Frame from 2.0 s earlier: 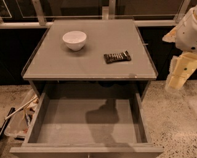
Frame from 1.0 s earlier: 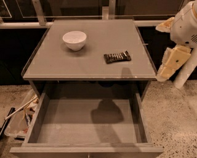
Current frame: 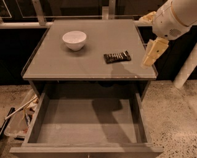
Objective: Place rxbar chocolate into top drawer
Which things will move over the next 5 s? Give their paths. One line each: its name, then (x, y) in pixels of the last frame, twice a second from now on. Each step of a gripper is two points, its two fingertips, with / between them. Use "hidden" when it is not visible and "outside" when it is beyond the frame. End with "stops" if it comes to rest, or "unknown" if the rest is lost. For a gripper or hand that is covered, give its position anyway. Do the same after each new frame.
robot gripper: (139, 20)/(144, 67) (132, 23)/(138, 64) (128, 28)/(135, 65) (125, 32)/(133, 66) (121, 34)/(130, 66) (118, 36)/(127, 66) (118, 38)/(127, 66) (119, 40)/(127, 66) (119, 43)/(125, 65) (119, 50)/(122, 62) (119, 52)/(121, 60)

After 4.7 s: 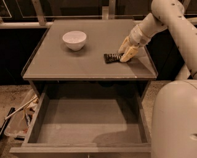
black rxbar chocolate bar: (117, 58) (117, 57) (117, 56) (117, 56) (118, 56) (120, 59) (122, 65) (123, 71) stops
robot gripper: (119, 52)/(122, 61) (119, 51)/(121, 60) (119, 51)/(121, 60) (119, 52)/(121, 59) (119, 53)/(121, 56) (122, 54)/(123, 57) (124, 59)/(126, 61) (126, 66)/(128, 69) (126, 75)/(128, 78) (126, 75)/(127, 78) (123, 63)/(127, 85)

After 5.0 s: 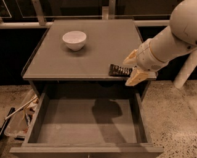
black rxbar chocolate bar: (123, 71) (123, 71) (123, 71) (123, 71) (123, 71) (123, 71) (123, 72) (123, 72) (122, 73) (120, 73) (117, 74)
robot gripper: (123, 63)/(127, 85) (128, 54)/(132, 90) (129, 51)/(133, 90) (128, 50)/(132, 88) (127, 50)/(131, 85) (125, 58)/(127, 81) (124, 66)/(126, 79) (123, 67)/(125, 79) (122, 68)/(124, 79) (119, 67)/(122, 79) (117, 68)/(120, 80)

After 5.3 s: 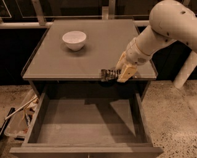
black rxbar chocolate bar: (116, 75) (124, 88) (132, 104) (131, 106) (127, 103) (124, 101) (124, 100) (120, 107) (115, 112) (109, 118) (108, 119)
robot gripper: (116, 68)/(119, 81) (124, 81)/(127, 95) (131, 95)/(135, 111) (130, 99)/(133, 114) (126, 96)/(128, 110) (124, 94)/(125, 107) (123, 94)/(124, 107) (119, 100)/(120, 114) (115, 106)/(115, 119) (111, 112)/(111, 124) (110, 114)/(109, 126)

